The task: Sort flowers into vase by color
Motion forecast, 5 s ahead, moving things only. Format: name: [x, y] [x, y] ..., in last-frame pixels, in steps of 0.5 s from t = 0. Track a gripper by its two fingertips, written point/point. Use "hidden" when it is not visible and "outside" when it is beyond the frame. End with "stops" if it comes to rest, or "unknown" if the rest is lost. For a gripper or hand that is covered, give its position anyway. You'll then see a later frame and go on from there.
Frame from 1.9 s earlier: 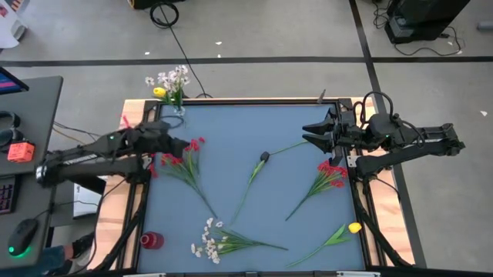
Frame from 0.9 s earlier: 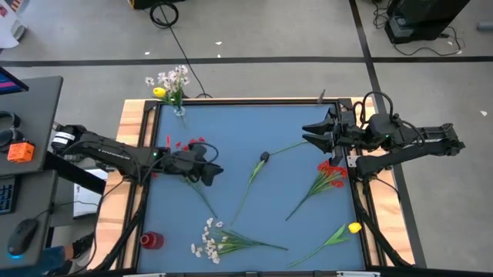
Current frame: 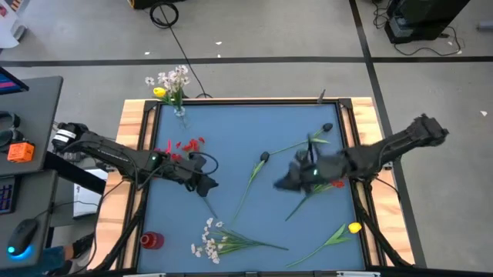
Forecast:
yellow tulip: [332, 241] [332, 241] [332, 241] [332, 241] [332, 241] [328, 242] [320, 243] [294, 233] [261, 215] [253, 202] [251, 196]
robot's left gripper: [215, 182]/[218, 185] [214, 186]/[215, 191] [213, 189]/[214, 195] [212, 187]/[213, 193] [212, 183]/[213, 189] [212, 183]/[213, 189] [214, 182]/[215, 188] [223, 186]/[222, 194] [225, 182]/[224, 191] [233, 184]/[231, 195] [242, 179]/[240, 191]
robot's right gripper: [275, 187]/[277, 190] [320, 251]/[324, 248] [326, 246]/[327, 240] [333, 247]/[331, 240] [332, 249]/[328, 241] [331, 244]/[330, 243] [316, 244]/[316, 244] [275, 226]/[276, 226] [250, 210]/[250, 211] [243, 192]/[243, 193] [242, 189]/[243, 190]

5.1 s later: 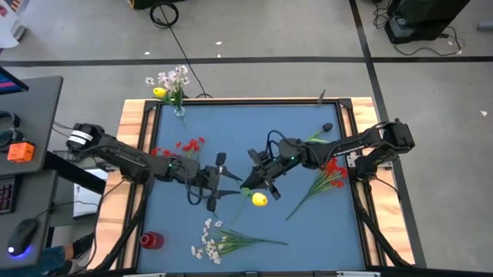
yellow tulip: [251, 195] [250, 190] [241, 179] [221, 140] [209, 120] [209, 119] [191, 110] [169, 100] [146, 90] [159, 97] [172, 105]
robot's left gripper: [243, 180]/[241, 192] [243, 182]/[243, 182] [236, 182]/[236, 182] [222, 150]/[222, 151] [215, 135]/[215, 136] [215, 134]/[215, 134] [196, 118]/[196, 118] [171, 103]/[171, 103] [166, 101]/[166, 101] [188, 127]/[188, 127] [189, 119]/[189, 120]
robot's right gripper: [242, 189]/[243, 190] [242, 186]/[243, 188] [242, 174]/[244, 178] [253, 149]/[253, 151] [288, 130]/[289, 126] [313, 127]/[313, 124] stops

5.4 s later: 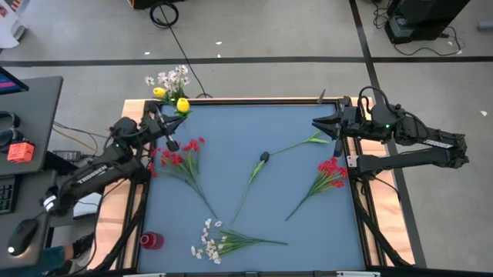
yellow tulip: [182, 111] [174, 103] [169, 99] [171, 96] [172, 94] [173, 92] [173, 88] [175, 86] [177, 95] [179, 106] [178, 105]
robot's left gripper: [186, 115]/[186, 116] [181, 110]/[181, 110] [177, 103]/[177, 103] [180, 107]/[180, 107] [177, 99]/[177, 99] [180, 96]/[180, 96] [178, 95]/[178, 95] [181, 99]/[181, 99] [181, 100]/[183, 102] [181, 102]/[185, 107] [180, 103]/[184, 107]

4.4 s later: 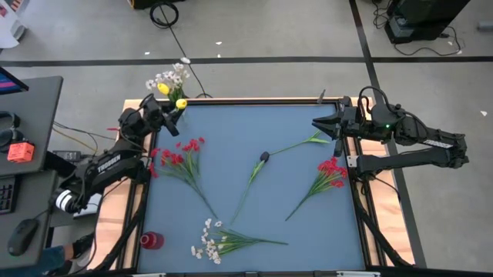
robot's left gripper: [181, 101]/[185, 107] [180, 104]/[183, 108] [178, 107]/[181, 110] [166, 116]/[170, 119] [170, 136]/[173, 139] [189, 139]/[191, 141] [212, 167]/[214, 168] [209, 192]/[210, 194] [199, 218]/[199, 221] [200, 221]/[200, 224] [205, 223]/[205, 231]
robot's right gripper: [313, 124]/[313, 121] [313, 124]/[313, 121] [313, 124]/[313, 121] [313, 124]/[313, 121] [313, 124]/[313, 121] [313, 124]/[313, 121] [312, 120]/[312, 117] [287, 132]/[287, 131] [249, 184]/[250, 183] [246, 232]/[246, 230] [250, 253]/[251, 248]

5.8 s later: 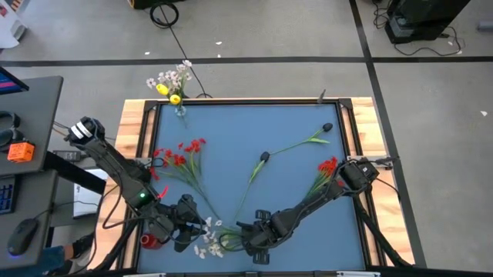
white flower bunch: [227, 239] [226, 239] [224, 232] [224, 213] [225, 177] [189, 175] [184, 170] [188, 161] [195, 138] [197, 129] [200, 126]
robot's left gripper: [206, 224]/[206, 233] [206, 223]/[206, 232] [206, 221]/[207, 230] [207, 203]/[208, 212] [209, 188]/[212, 200] [213, 185]/[211, 200] [207, 187]/[207, 188] [206, 170]/[206, 171] [211, 144]/[211, 144] [214, 134]/[214, 134] [214, 132]/[215, 133]
robot's right gripper: [254, 247]/[255, 238] [252, 246]/[251, 235] [255, 238]/[255, 236] [247, 228]/[248, 228] [244, 204]/[244, 204] [216, 200]/[216, 199] [209, 196]/[210, 193] [250, 179]/[252, 170] [304, 148]/[305, 140] [328, 155]/[327, 148] [329, 157]/[328, 149]

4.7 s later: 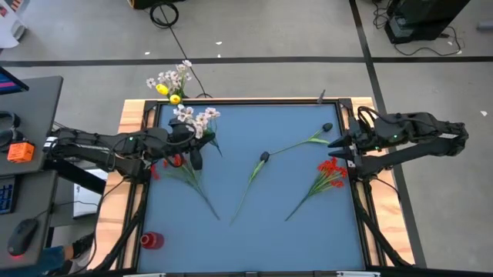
white flower bunch: [198, 126] [199, 126] [194, 115] [182, 112] [166, 115] [151, 119] [145, 118] [144, 115] [146, 112] [151, 105] [156, 95]
robot's left gripper: [214, 133]/[214, 134] [214, 132]/[214, 132] [212, 127]/[212, 127] [189, 104]/[189, 105] [179, 116]/[179, 117] [163, 116]/[163, 116] [162, 109]/[162, 109] [162, 108]/[162, 108] [161, 105]/[161, 105] [165, 101]/[166, 102] [168, 96]/[168, 96]

